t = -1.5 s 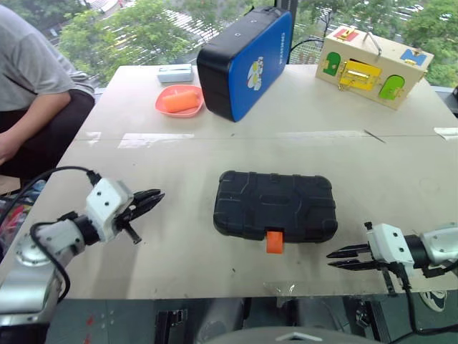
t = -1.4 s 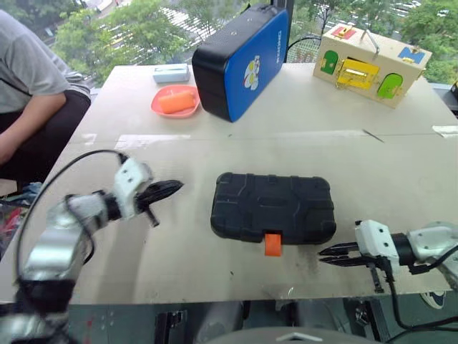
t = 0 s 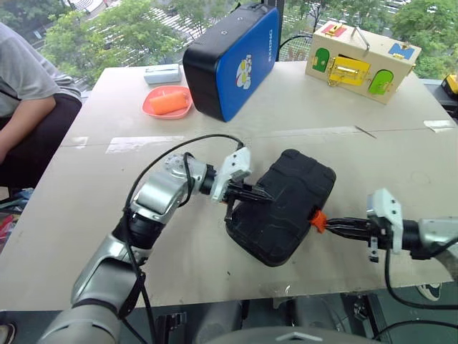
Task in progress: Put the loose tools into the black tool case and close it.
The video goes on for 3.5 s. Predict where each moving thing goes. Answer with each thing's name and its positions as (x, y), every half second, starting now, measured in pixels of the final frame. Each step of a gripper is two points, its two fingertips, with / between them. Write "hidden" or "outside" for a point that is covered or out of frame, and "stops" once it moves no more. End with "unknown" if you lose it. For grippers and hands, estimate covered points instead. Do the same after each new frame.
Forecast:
left gripper: (272, 197)/(274, 200) (276, 198)/(277, 201) (278, 198)/(279, 200) (279, 197)/(280, 200) (280, 195)/(280, 199) (280, 191)/(280, 196) (281, 190)/(280, 193) (289, 191)/(288, 196)
right gripper: (326, 221)/(325, 227) (323, 215)/(323, 219) (327, 216)/(328, 220) (328, 231)/(327, 235) (319, 232)/(319, 236) (314, 220)/(313, 225) (312, 217)/(310, 222) (304, 213)/(303, 219)

